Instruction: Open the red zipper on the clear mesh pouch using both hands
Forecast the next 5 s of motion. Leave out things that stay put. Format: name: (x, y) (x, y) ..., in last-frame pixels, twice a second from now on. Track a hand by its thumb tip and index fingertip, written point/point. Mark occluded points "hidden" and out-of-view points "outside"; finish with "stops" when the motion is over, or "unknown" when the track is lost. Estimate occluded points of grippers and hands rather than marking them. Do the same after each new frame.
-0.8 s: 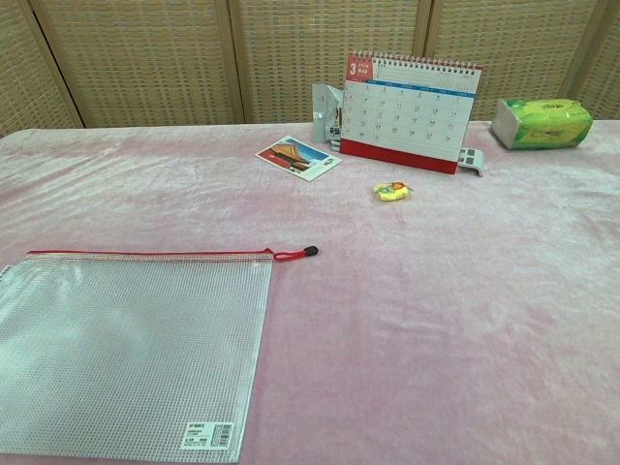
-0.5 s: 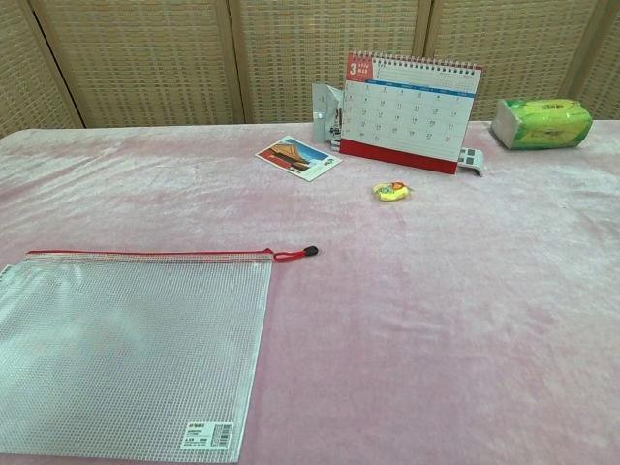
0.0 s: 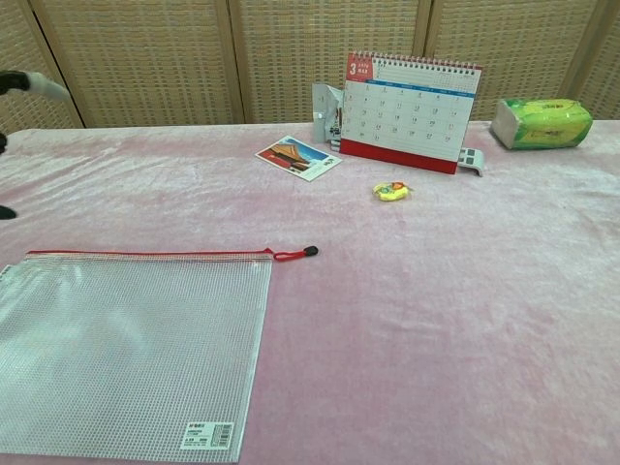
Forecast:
clear mesh pouch with red zipper: (114, 352) (114, 352) (114, 352) (114, 352) (114, 352) (114, 352) (114, 352) (114, 352) (116, 351) (147, 336) (191, 313)
left robot hand: (14, 214)/(67, 97) (181, 227)/(210, 171) (261, 239)/(276, 215) (273, 253)/(283, 232) (283, 259)/(292, 241) (286, 263)/(293, 248) (289, 264)/(295, 250) (291, 256)/(296, 248) (294, 240)/(299, 232) (304, 201)/(309, 193) (324, 155)/(330, 146)

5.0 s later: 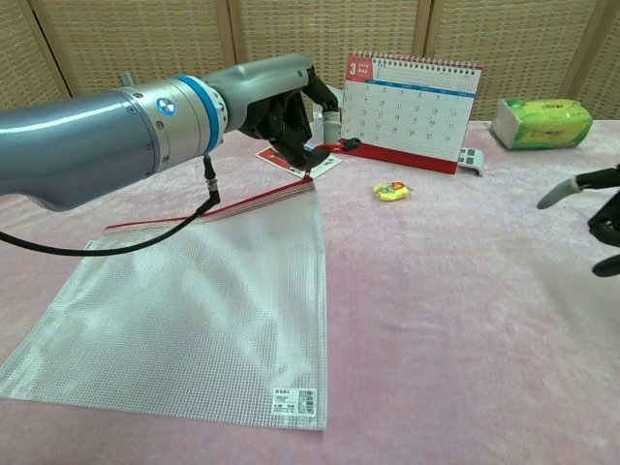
clear mesh pouch with red zipper: (194, 312) (229, 292) (247, 288) (260, 284) (271, 281) (277, 279) (293, 270) (309, 254) (332, 218) (352, 184) (354, 175)
left robot hand: (325, 152)/(331, 142) (347, 124)/(352, 114) (367, 121)/(372, 110) (381, 118)/(386, 108) (392, 117)/(397, 107) (391, 121)/(395, 111) (376, 125)/(380, 115) (342, 122)/(347, 113) (280, 110)/(285, 101) (202, 99)/(207, 89) (161, 95)/(165, 85)
right robot hand: (596, 270)/(541, 204) (462, 223)/(433, 194) (407, 191)/(399, 172) (384, 185)/(386, 167) (368, 181)/(377, 163) (375, 180)/(383, 165) (384, 166)/(391, 154) (391, 138)/(398, 129) (421, 98)/(429, 91) (464, 74)/(472, 68) (480, 76)/(489, 71)

